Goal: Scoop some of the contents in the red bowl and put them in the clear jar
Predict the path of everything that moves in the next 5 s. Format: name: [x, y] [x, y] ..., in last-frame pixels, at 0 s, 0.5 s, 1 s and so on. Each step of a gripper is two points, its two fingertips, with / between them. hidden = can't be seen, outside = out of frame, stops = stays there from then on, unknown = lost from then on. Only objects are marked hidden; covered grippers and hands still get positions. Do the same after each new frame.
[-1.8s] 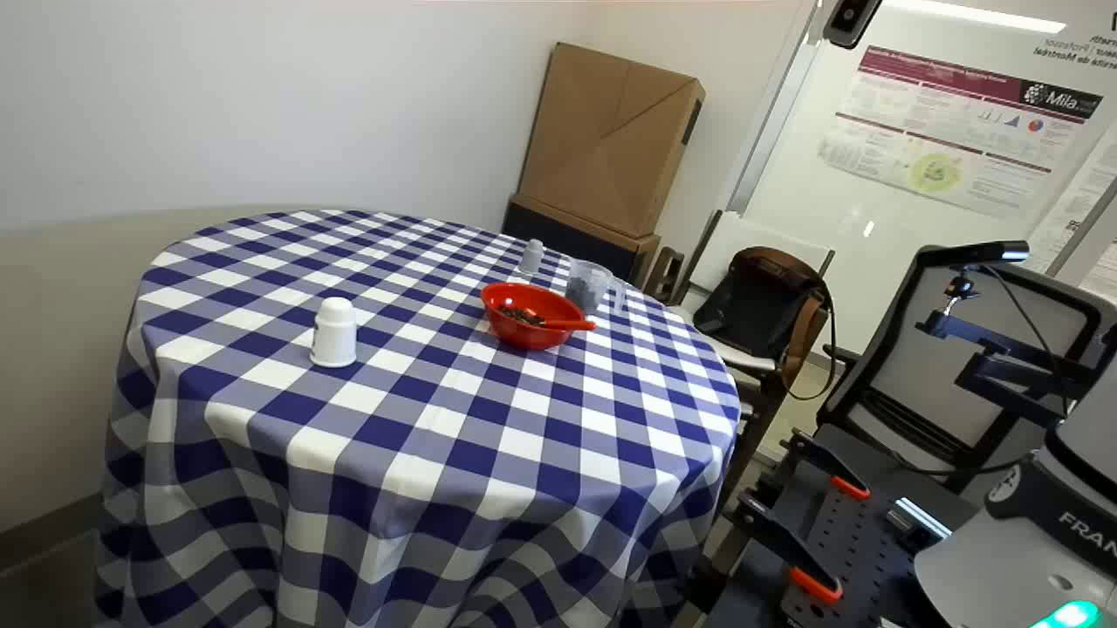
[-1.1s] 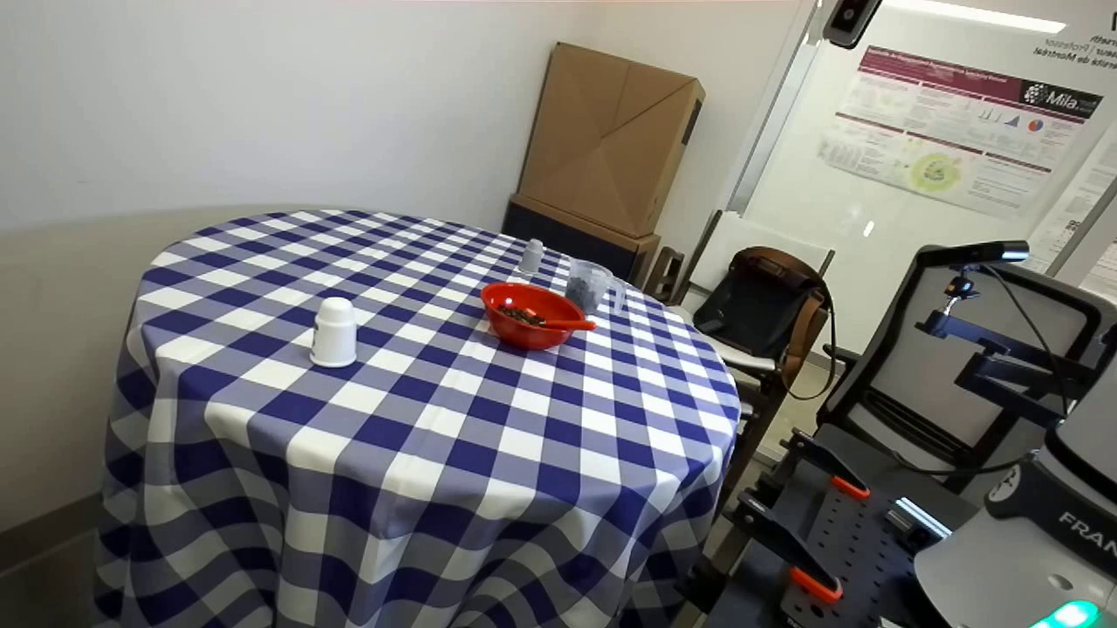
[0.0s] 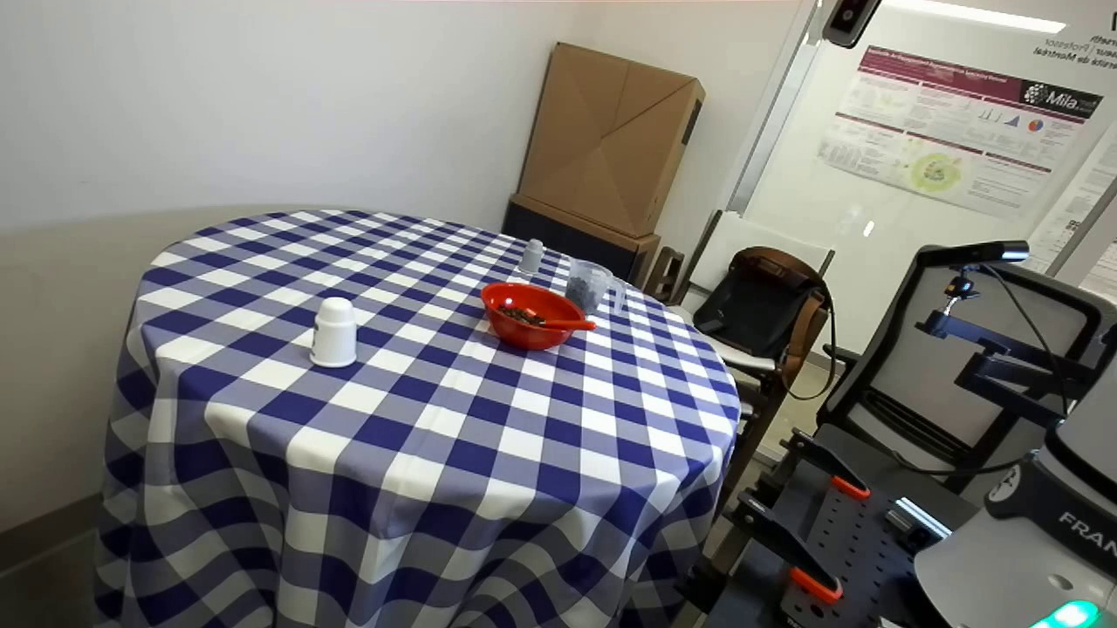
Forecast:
gripper: [837, 43]/[830, 42] [837, 43]/[830, 42] [837, 43]/[830, 42] [837, 43]/[830, 42] [837, 43]/[830, 42] [836, 42]/[828, 41] [772, 85]/[748, 89] [709, 153]/[679, 156] [659, 189]/[624, 190] [640, 236]/[603, 240] [629, 268]/[592, 276]

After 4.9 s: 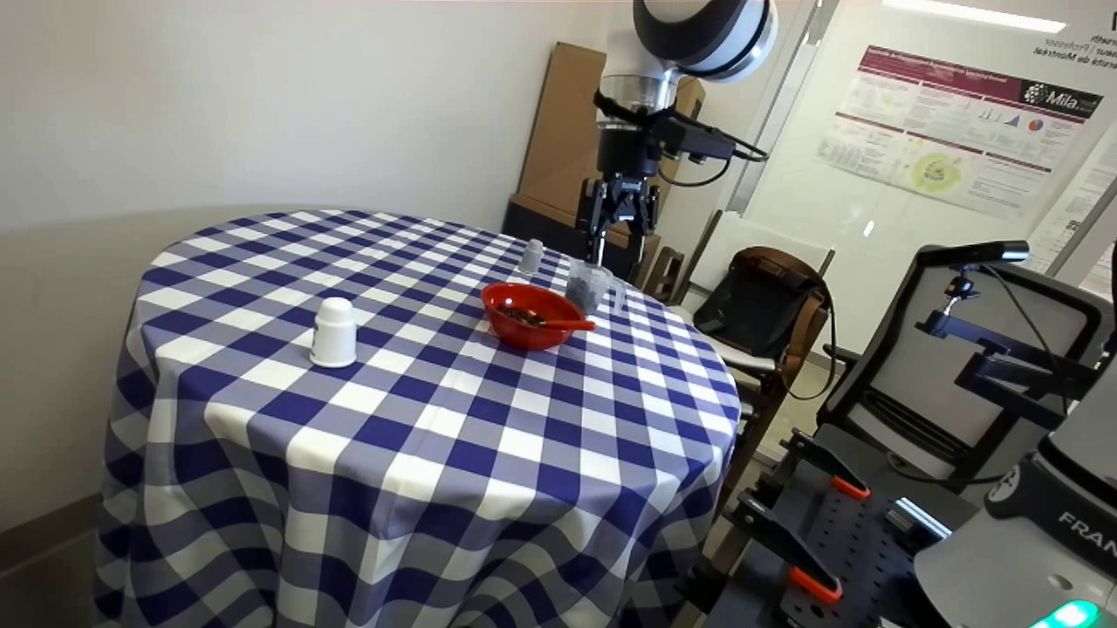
red-handled spoon: [550, 321] [550, 321] [550, 321] [549, 321] [547, 321] [543, 319] [542, 311] [542, 286] [567, 258] [608, 249] [636, 250]
gripper: [631, 260]/[594, 266] [623, 285]/[586, 294] [612, 299]/[575, 310] [597, 315]/[566, 326] [582, 326]/[572, 330] [580, 326]/[572, 329] [579, 320]/[572, 323] [581, 293]/[573, 295] [603, 263]/[595, 264] [646, 256]/[638, 256] [672, 256]/[664, 257]

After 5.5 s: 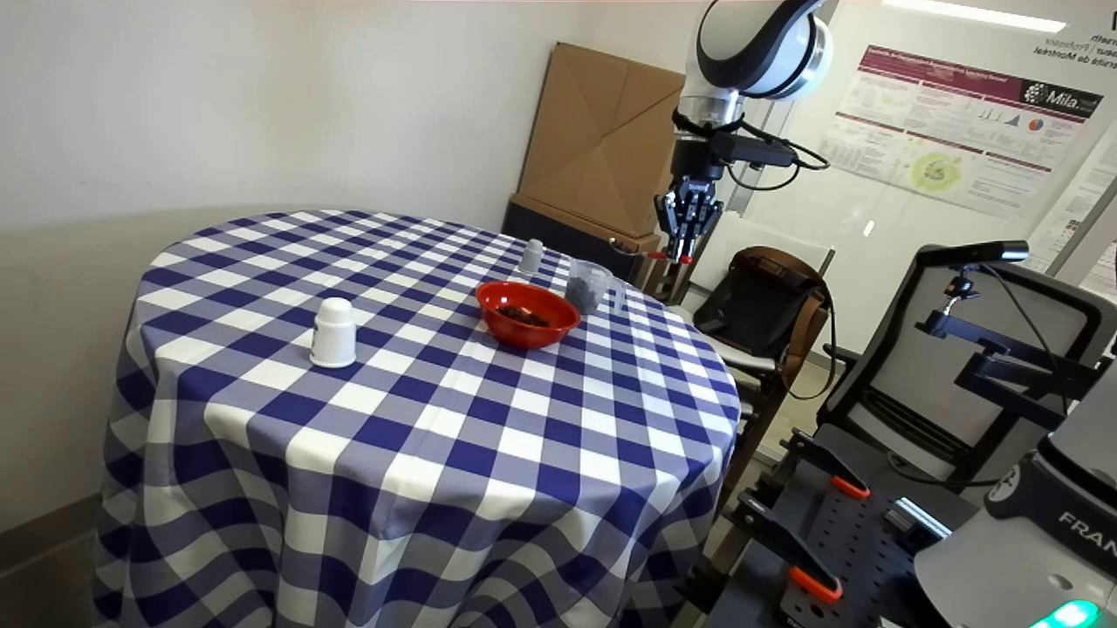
gripper: [681, 261]/[673, 261] [677, 259]/[669, 259] [667, 254]/[659, 254] [666, 263]/[658, 264] [674, 258]/[666, 260] [678, 254]/[670, 257] [672, 259]/[664, 262] [659, 257]/[651, 260] [660, 251]/[652, 256] [667, 248]/[660, 254] [664, 239]/[657, 246]

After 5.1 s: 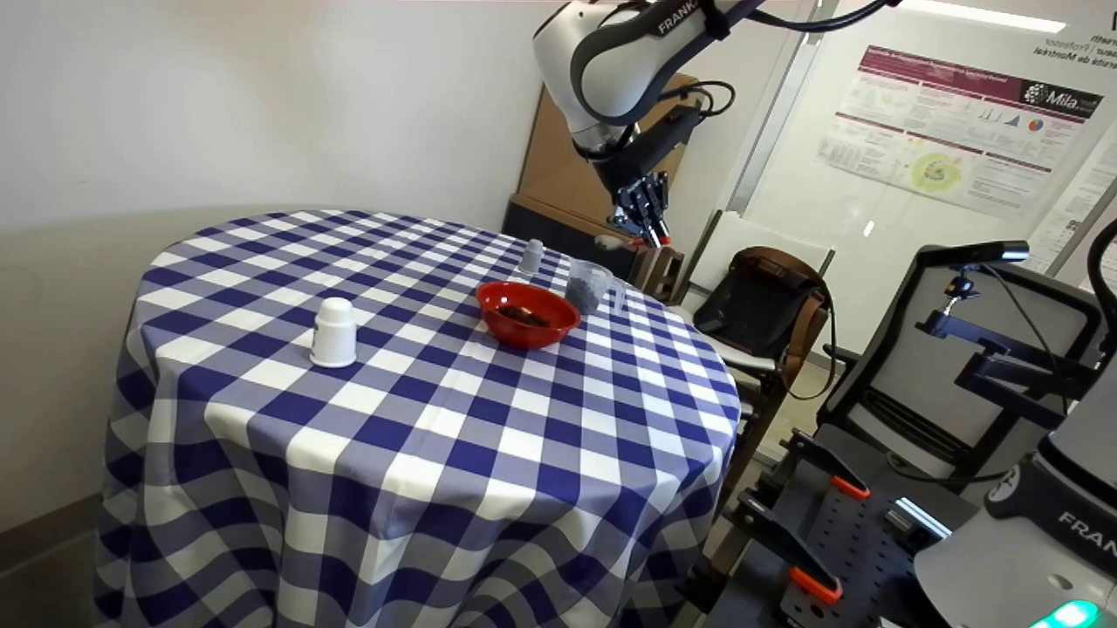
red-handled spoon: [630, 242] [628, 237] [625, 232] [607, 215] [583, 217] [575, 272] [574, 307] [569, 315] [555, 316] [543, 305] [534, 297]
gripper: [663, 237]/[656, 244] [661, 228]/[656, 236] [658, 225]/[653, 233] [644, 216]/[638, 224] [605, 192]/[598, 198] [600, 270]/[593, 277] [625, 306]/[618, 314] [615, 318]/[608, 324] [595, 319]/[587, 324] [582, 306]/[574, 310] [574, 297]/[565, 301]

